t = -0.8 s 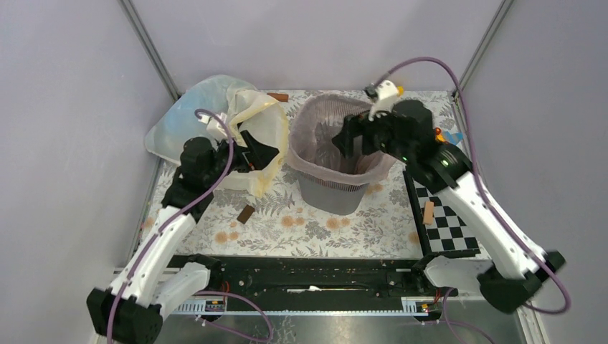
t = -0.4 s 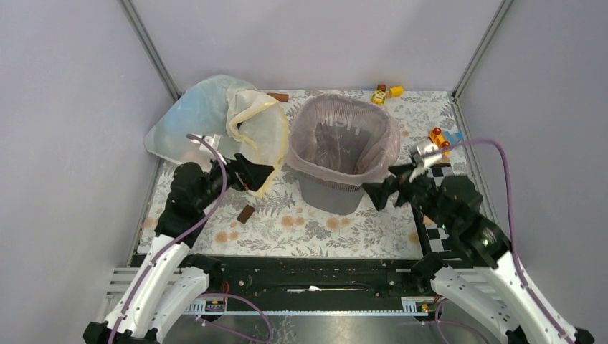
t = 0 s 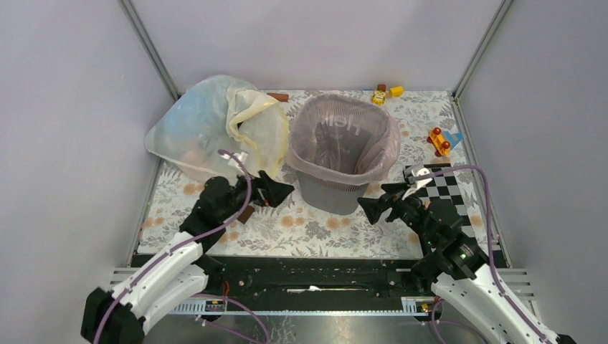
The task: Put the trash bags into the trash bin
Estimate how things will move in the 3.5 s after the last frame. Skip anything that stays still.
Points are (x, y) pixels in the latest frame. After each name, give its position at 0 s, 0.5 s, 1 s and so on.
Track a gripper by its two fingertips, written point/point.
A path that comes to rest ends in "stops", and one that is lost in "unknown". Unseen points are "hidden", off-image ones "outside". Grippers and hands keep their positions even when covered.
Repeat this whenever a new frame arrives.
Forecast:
gray trash bin with pink liner: (340, 151) (336, 138) (329, 106) (326, 95) stops
robot's left gripper: (276, 182)/(293, 186) (290, 179)/(309, 183) (282, 148)/(301, 148) (252, 150)/(274, 148) (223, 158)/(249, 154) (207, 167)/(232, 160) (207, 168)/(231, 163) (213, 163)/(238, 161)
robot's right gripper: (358, 197)/(380, 185) (342, 193)/(362, 186) (323, 142)/(343, 142) (343, 145)/(364, 144) (376, 157)/(401, 159) (407, 170)/(432, 176) (400, 161)/(424, 164) (395, 165)/(419, 166)

